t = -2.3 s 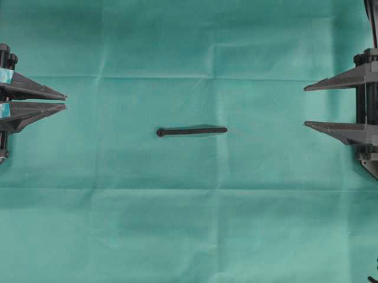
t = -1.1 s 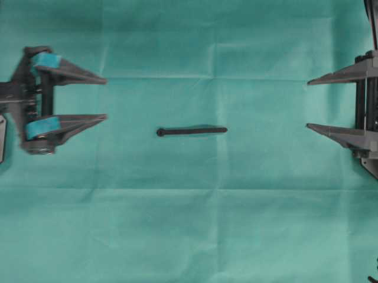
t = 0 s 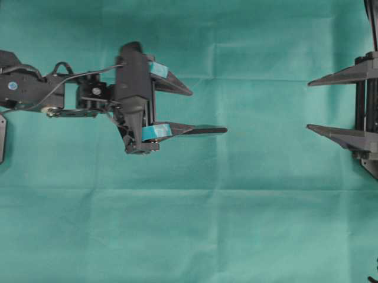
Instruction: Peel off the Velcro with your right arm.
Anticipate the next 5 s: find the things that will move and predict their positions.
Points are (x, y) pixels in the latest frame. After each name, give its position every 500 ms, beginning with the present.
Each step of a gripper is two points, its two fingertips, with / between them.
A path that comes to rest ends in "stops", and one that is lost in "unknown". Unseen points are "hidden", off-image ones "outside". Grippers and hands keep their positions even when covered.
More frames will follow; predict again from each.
black Velcro strap: (191, 131) (191, 131) (191, 131) (191, 131) (191, 131) (191, 130) (190, 129) (186, 125) (181, 121) stops
robot's left gripper: (198, 95)/(200, 136) (195, 109)/(196, 147) (198, 121)/(199, 155) (200, 124)/(201, 157) (197, 123)/(198, 150) (194, 134)/(194, 138) (194, 136)/(195, 140) (188, 128)/(189, 132) (182, 124)/(183, 128) (181, 126)/(182, 130) (180, 127)/(180, 130)
robot's right gripper: (315, 130)/(314, 83) (316, 130)/(315, 84) (315, 131)/(314, 85) (316, 132)/(315, 86) (317, 132)/(315, 87) (317, 132)/(315, 87) (317, 136)/(315, 88) (291, 138)/(291, 92) (258, 132)/(258, 91) (242, 124)/(242, 88) (240, 109)/(241, 91)

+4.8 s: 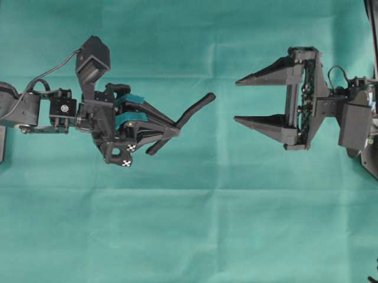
robot's right gripper: (241, 113)/(242, 88) (237, 107)/(237, 92) (228, 102)/(228, 93) (221, 103)/(221, 94) (218, 106)/(218, 96) (216, 109)/(216, 100) (216, 112)/(215, 103) (216, 111)/(216, 102) (217, 111)/(217, 101) (218, 104)/(218, 95) (216, 105)/(216, 96)

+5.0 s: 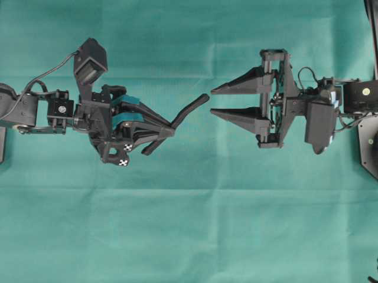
robot's right gripper: (216, 105)/(216, 96) (214, 108)/(214, 99) (212, 111)/(211, 102) (210, 113)/(209, 103) (200, 111)/(200, 102) (198, 106)/(198, 103) (198, 104)/(198, 104) (196, 117)/(196, 117) (195, 129)/(195, 129) (190, 138)/(190, 138) (181, 149)/(181, 149)

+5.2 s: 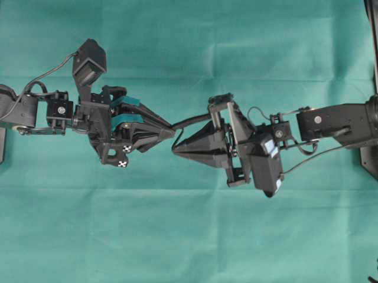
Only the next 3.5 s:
black Velcro strap: (174, 130) (174, 131) (175, 134) (175, 134) (175, 134) (166, 131) (156, 131) (148, 134)
robot's left gripper: (176, 127)/(176, 130) (176, 128)/(176, 131) (176, 128)/(176, 131) (176, 128)/(176, 131) (174, 129)/(175, 132) (164, 128)/(165, 131) (145, 128)/(145, 131) (141, 134)/(141, 138)
robot's right gripper: (178, 154)/(178, 154) (180, 165)/(180, 165) (182, 173)/(182, 173) (182, 172)/(182, 172) (188, 171)/(187, 169) (203, 179)/(196, 161) (218, 173)/(212, 154) (217, 151)/(214, 130)

